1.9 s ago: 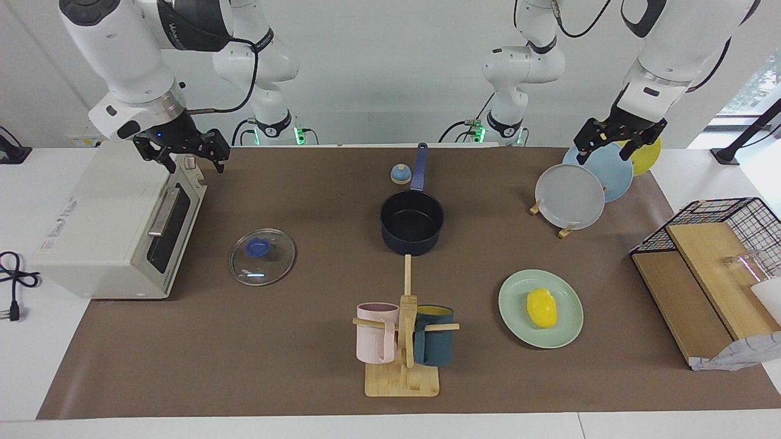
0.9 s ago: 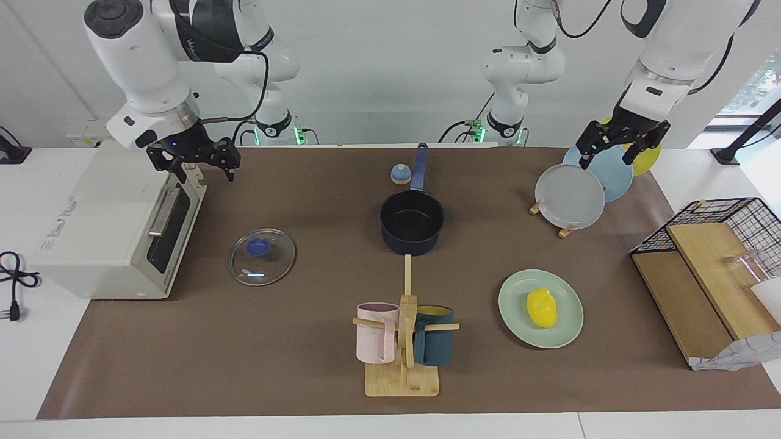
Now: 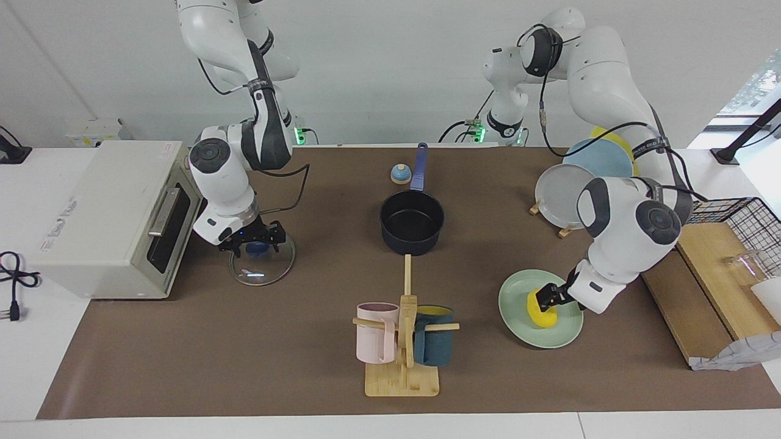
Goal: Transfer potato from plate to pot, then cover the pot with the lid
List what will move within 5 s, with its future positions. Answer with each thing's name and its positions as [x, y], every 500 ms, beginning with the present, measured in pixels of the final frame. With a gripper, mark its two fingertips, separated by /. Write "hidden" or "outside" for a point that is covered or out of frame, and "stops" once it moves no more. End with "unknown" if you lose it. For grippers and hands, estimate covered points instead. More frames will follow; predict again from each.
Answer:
yellow potato: [542, 307] [542, 307] [542, 307] [536, 288] [445, 224] [415, 213] [411, 216] stops
glass lid with blue knob: [262, 256] [262, 256] [262, 256] [261, 254] [246, 224] [237, 193] [236, 187] [237, 188] [240, 186] [256, 184] [350, 190]
robot's left gripper: [546, 309]/[581, 307] [536, 315]/[572, 315] [529, 315]/[558, 316] [527, 289]/[552, 289] [425, 215]/[449, 213] [400, 220]/[422, 217] [397, 223]/[417, 221] [397, 226]/[417, 224] [398, 223]/[429, 219] [490, 212]/[528, 206] [584, 201]/[624, 198]
robot's right gripper: [240, 255]/[275, 250] [242, 256]/[276, 251] [242, 255]/[275, 249] [249, 255]/[272, 250] [237, 232]/[263, 227] [216, 181]/[246, 175] [218, 184]/[248, 177] [218, 183]/[248, 177] [224, 182]/[254, 175] [236, 182]/[265, 175] [336, 185]/[364, 180]

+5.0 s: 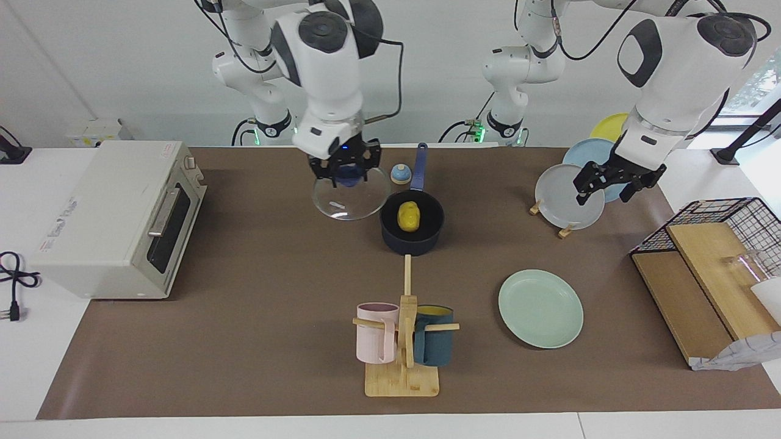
glass lid with blue knob: [350, 190] [406, 201] [415, 212] [418, 218] [416, 217] stops
robot's left gripper: [584, 201]/[624, 198] [583, 168]/[624, 165] [577, 160]/[617, 157] stops
robot's right gripper: [336, 185]/[364, 180] [397, 195]/[421, 191] [404, 213]/[427, 210] [407, 215]/[430, 212] [405, 214]/[428, 211] [403, 212]/[425, 210] [402, 212]/[425, 210] [401, 212]/[424, 210] [401, 212]/[424, 210] [401, 212]/[424, 210] [399, 217]/[419, 216]

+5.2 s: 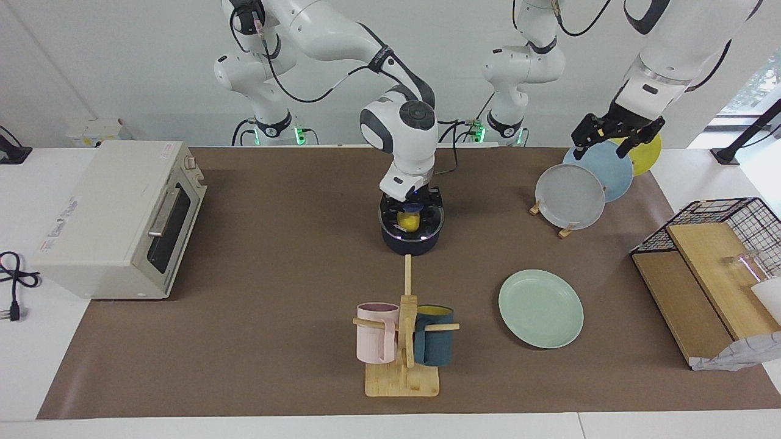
robot's right gripper: [401, 219]/[419, 217] [402, 219]/[419, 217] [392, 219]/[425, 215] [377, 200]/[414, 198] [293, 162]/[336, 160] [217, 160]/[263, 160] [194, 164]/[241, 165] [179, 162]/[224, 166] [183, 163]/[228, 166] [185, 159]/[230, 162] [191, 156]/[235, 157]

